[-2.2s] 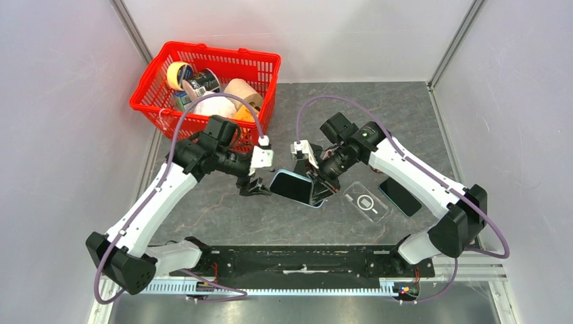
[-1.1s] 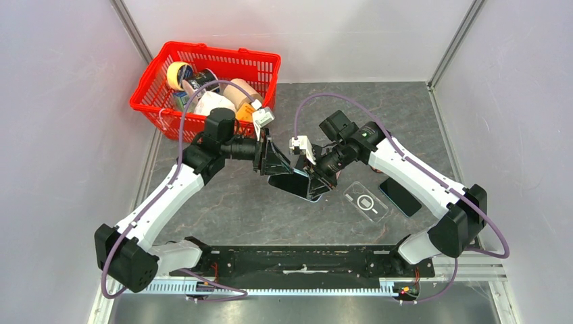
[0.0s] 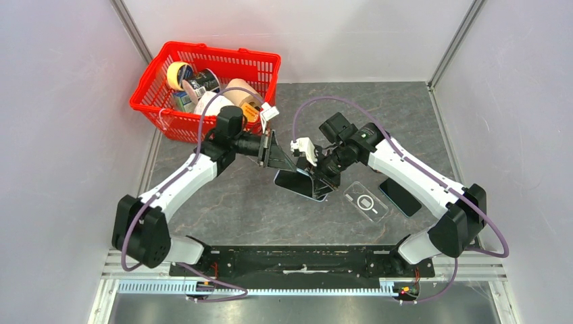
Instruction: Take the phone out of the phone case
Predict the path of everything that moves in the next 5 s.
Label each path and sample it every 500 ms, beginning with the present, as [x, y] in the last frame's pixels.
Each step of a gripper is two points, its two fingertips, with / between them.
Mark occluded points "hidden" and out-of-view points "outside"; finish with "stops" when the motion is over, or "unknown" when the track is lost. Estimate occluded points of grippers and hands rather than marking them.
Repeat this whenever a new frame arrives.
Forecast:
black phone: [301, 184] [304, 181] [304, 179] [304, 181] [304, 185] [305, 189] [309, 193] [311, 196] [311, 196] [307, 191] [303, 185]
light blue phone case: [301, 184] [304, 181] [304, 179] [304, 181] [304, 185] [305, 189] [309, 193] [311, 196] [311, 195] [307, 190] [303, 185]
robot's left gripper: [296, 168]/[297, 168] [300, 167]/[300, 167] [299, 167]/[300, 166] [300, 167]/[300, 166] [298, 169]/[299, 170] [299, 174]/[299, 175] [303, 177]/[302, 179] [304, 180]/[304, 182] [302, 182]/[302, 184] [294, 176]/[293, 181] [271, 169]/[271, 174]
robot's right gripper: [313, 196]/[313, 194] [318, 192]/[319, 190] [319, 191]/[320, 189] [320, 189]/[321, 187] [319, 193]/[319, 191] [319, 200]/[319, 198] [323, 204]/[322, 202] [324, 207]/[324, 205] [324, 207]/[324, 205] [319, 199]/[319, 197] [315, 192]/[314, 190]

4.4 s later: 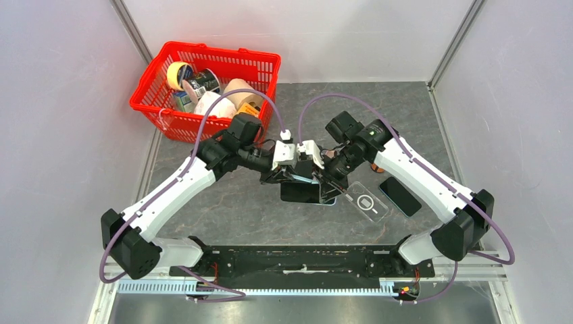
black phone: [308, 192] [304, 186] [301, 179] stops
light blue phone case: [308, 191] [304, 186] [301, 179] stops
robot's left gripper: [296, 177]/[295, 181] [276, 172]/[276, 177] [258, 175]/[258, 180] [266, 179]/[266, 183] [272, 172]/[273, 174] [272, 169]/[273, 171] [271, 168]/[272, 170] [271, 170]/[272, 172] [275, 171]/[276, 173] [291, 173]/[292, 174] [293, 176]/[293, 176]
robot's right gripper: [320, 200]/[320, 198] [315, 193]/[315, 191] [314, 190]/[314, 188] [310, 187]/[310, 186] [309, 186]/[309, 185] [309, 186]/[309, 185] [309, 186]/[309, 185] [309, 186]/[309, 184] [309, 186]/[309, 184] [311, 185]/[310, 183] [308, 184]/[309, 175]

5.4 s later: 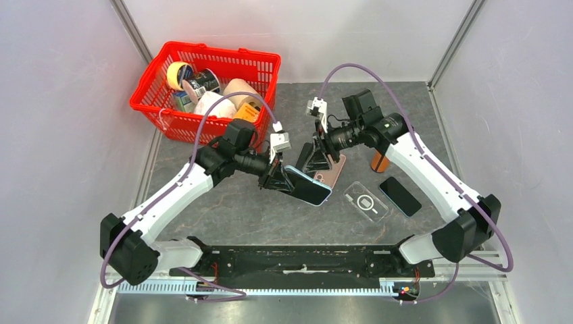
black phone: [305, 185] [304, 184] [303, 184] [301, 186] [299, 187] [293, 189] [277, 197] [263, 201] [258, 202] [253, 199] [260, 196]
light blue phone case: [305, 185] [304, 184] [303, 183] [301, 185] [299, 186] [294, 188] [302, 178] [291, 199] [288, 205] stops
robot's left gripper: [293, 186]/[293, 187] [292, 184]/[292, 185] [292, 184]/[292, 185] [291, 186]/[291, 187] [290, 185]/[290, 186] [286, 187]/[287, 188] [274, 192]/[274, 193] [252, 201]/[252, 202] [251, 200]/[251, 201] [247, 199]/[247, 200] [252, 195]/[252, 196]
robot's right gripper: [303, 169]/[305, 159] [296, 165]/[298, 157] [292, 169]/[294, 161] [290, 171]/[293, 165] [289, 175]/[291, 167] [286, 178]/[286, 178] [296, 165]/[296, 165] [290, 180]/[290, 180] [284, 192]/[285, 192] [285, 184]/[295, 175] [278, 201]/[277, 181]

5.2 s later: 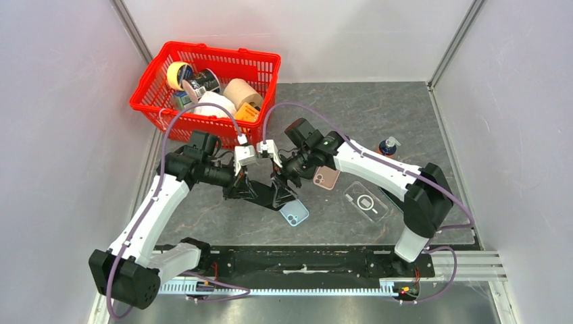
black phone: [264, 195] [266, 196] [263, 198] [257, 201] [256, 205] [255, 208] stops
robot's left gripper: [256, 194]/[257, 195] [256, 195]/[256, 195] [236, 171]/[245, 186] [228, 166]/[239, 181] [228, 168]/[239, 183] [226, 168]/[238, 184] [225, 171]/[237, 187] [223, 171]/[236, 188] [216, 165]/[235, 180] [206, 159]/[230, 171] [196, 160]/[223, 168]
robot's right gripper: [274, 205]/[272, 188] [267, 200]/[267, 200] [266, 203]/[266, 203] [259, 206]/[259, 206] [255, 212]/[255, 212] [251, 212]/[259, 210] [253, 212]/[264, 206] [256, 203]/[269, 190] [297, 138]/[318, 127] [367, 106]/[398, 98] [388, 146]/[420, 140]

